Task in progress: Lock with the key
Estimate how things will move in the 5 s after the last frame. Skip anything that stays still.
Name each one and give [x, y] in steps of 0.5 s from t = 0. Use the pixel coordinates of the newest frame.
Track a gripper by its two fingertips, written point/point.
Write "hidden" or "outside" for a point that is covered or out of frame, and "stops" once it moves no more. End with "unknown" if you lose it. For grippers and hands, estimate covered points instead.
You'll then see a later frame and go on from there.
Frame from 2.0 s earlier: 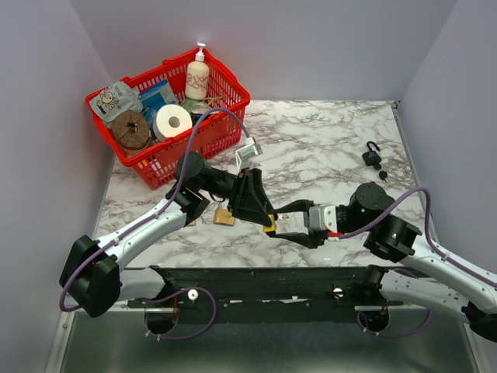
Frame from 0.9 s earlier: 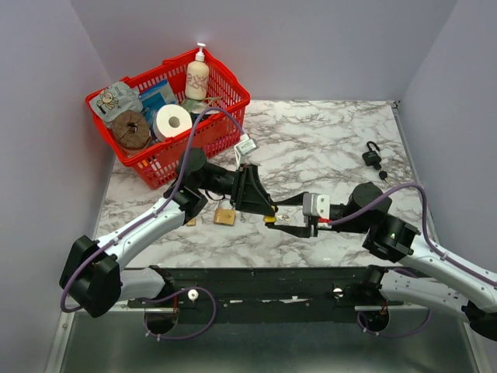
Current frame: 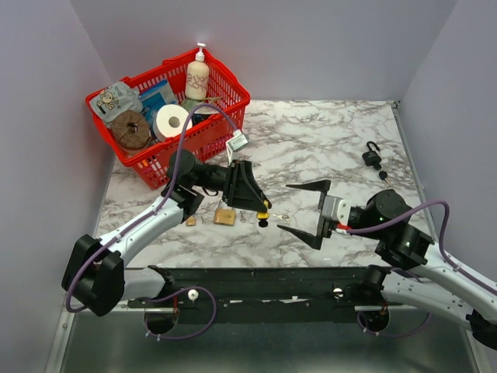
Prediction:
yellow padlock: [263, 211] [263, 211] [264, 210] [265, 209] [264, 206] [264, 200] [263, 198] [257, 210] [256, 214] [258, 214] [260, 214]
robot's left gripper: [271, 205]/[268, 207] [272, 204]/[268, 207] [272, 204]/[269, 206] [272, 203]/[269, 205] [273, 201]/[270, 203] [272, 199]/[271, 200] [268, 192]/[277, 193] [255, 210]/[267, 210] [253, 217]/[265, 216] [254, 217]/[266, 216] [253, 217]/[273, 215]
robot's right gripper: [277, 222]/[285, 185] [267, 226]/[271, 190] [262, 220]/[265, 193] [264, 217]/[267, 197] [263, 212]/[266, 194] [263, 213]/[270, 185] [283, 217]/[298, 187] [305, 193]/[326, 175] [306, 194]/[327, 177] [306, 194]/[328, 178] [309, 191]/[331, 176]

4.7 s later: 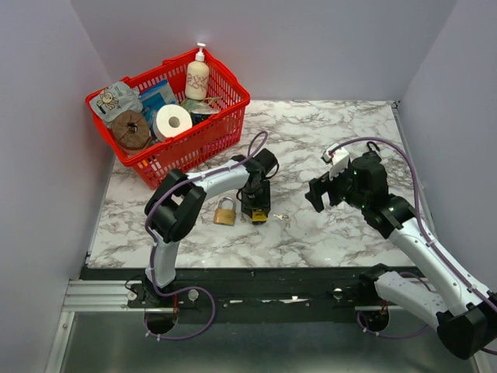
black padlock: [372, 154] hidden [372, 154] [372, 154] [372, 154] [368, 158] [352, 171] [320, 196] [319, 197] [314, 195] [292, 197]
black-headed key bunch: hidden hidden [382, 173] [382, 173] [382, 173] [379, 175] [365, 184] [332, 204] [332, 204] [332, 203] hidden
robot's left gripper: [255, 217]/[267, 216] [251, 213]/[273, 212] [257, 171]/[280, 175] [250, 155]/[271, 161] [245, 155]/[266, 157] [241, 153]/[262, 154] [239, 156]/[259, 157] [234, 162]/[254, 161] [233, 161]/[253, 160] [232, 160]/[251, 164] [252, 180]/[253, 207]
robot's right gripper: [307, 194]/[328, 178] [318, 182]/[341, 170] [365, 149]/[387, 145] [363, 158]/[383, 154] [360, 158]/[379, 152] [360, 162]/[378, 158] [340, 182]/[350, 175] [317, 207]/[325, 194] [317, 207]/[328, 194] [315, 209]/[323, 199] [299, 216]/[299, 203]

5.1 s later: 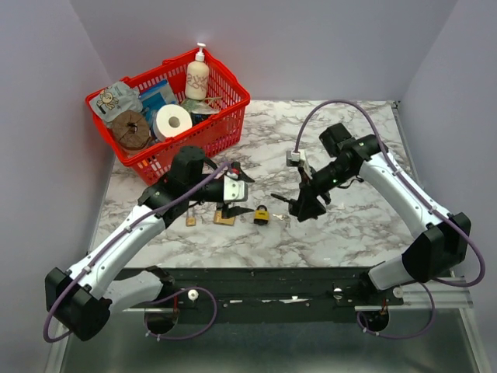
black padlock: [288, 203] [280, 215] [280, 214] [277, 212] [282, 203] [282, 200] [280, 202] [280, 203] [282, 201] [283, 201] [286, 210]
black-headed key bunch: hidden hidden [301, 232] [303, 227] hidden [306, 214] [306, 215] [307, 215] [307, 214] [308, 214] [310, 222]
robot's left gripper: [255, 182]/[254, 209] [270, 203]/[267, 217] [270, 208]/[270, 212] [266, 211]/[266, 212] [270, 204]/[270, 205] [273, 202]/[273, 203] [271, 195]/[270, 208] [268, 200]/[268, 208] [271, 204]/[271, 204] [272, 206]/[272, 206] [279, 215]/[279, 215]
robot's right gripper: [298, 218]/[298, 205] [291, 230]/[288, 217] [290, 230]/[286, 216] [291, 232]/[287, 210] [291, 229]/[288, 203] [288, 215]/[287, 206] [289, 217]/[287, 207] [289, 217]/[288, 207] [290, 215]/[289, 205] [289, 215]/[289, 205] [290, 224]/[290, 215]

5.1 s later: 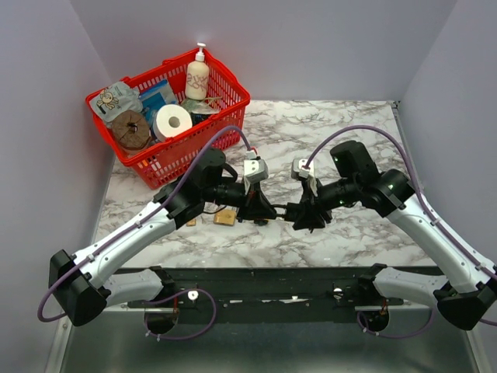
black padlock: [287, 211] [289, 220] [295, 189] [302, 171] [303, 169] [302, 168] [301, 169] [296, 169] stops
black-headed key bunch: [311, 224] [311, 234] hidden [320, 199] [317, 192] [316, 189] [318, 193] [308, 186] [303, 191] [304, 194] [308, 199]
robot's left gripper: [280, 217]/[280, 217] [284, 225]/[284, 225] [277, 196]/[278, 200] [284, 161]/[298, 157] [302, 172]/[313, 162] [305, 173]/[315, 163] [306, 171]/[314, 163] [297, 172]/[305, 164] [293, 177]/[301, 170] stops
robot's right gripper: [290, 226]/[290, 217] [292, 235]/[292, 227] [287, 208]/[290, 200] [299, 184]/[305, 178] [299, 173]/[305, 168] [296, 174]/[302, 169] [296, 174]/[303, 169] [295, 191]/[311, 176] [304, 190]/[312, 182] [301, 188]/[304, 184] [306, 187]/[306, 187]

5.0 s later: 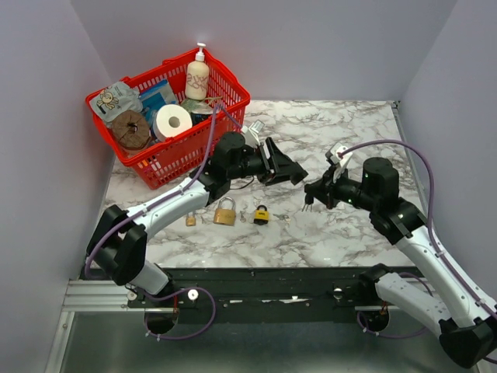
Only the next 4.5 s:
black padlock: [294, 173] [297, 183] [297, 213] [306, 217] [309, 216] stops
black-headed key bunch: [308, 199] [332, 197] [342, 198] [340, 205] [336, 210] [335, 212] [335, 214] [339, 215] stops
robot's left gripper: [293, 174]/[300, 167] [292, 179]/[304, 173] [293, 218]/[307, 216] [301, 222]/[315, 221] [303, 221]/[317, 219] [300, 219]/[320, 216] [303, 186]/[326, 182] [278, 178]/[300, 175] [260, 164]/[282, 164] [224, 156]/[247, 166]
robot's right gripper: [306, 187]/[306, 187] [330, 194]/[330, 194] [345, 190]/[345, 190] [342, 198]/[342, 198] [338, 204]/[338, 204] [337, 207]/[337, 207] [336, 208]/[336, 208] [338, 210]/[338, 210] [328, 201]/[345, 205] [322, 170]/[344, 165]

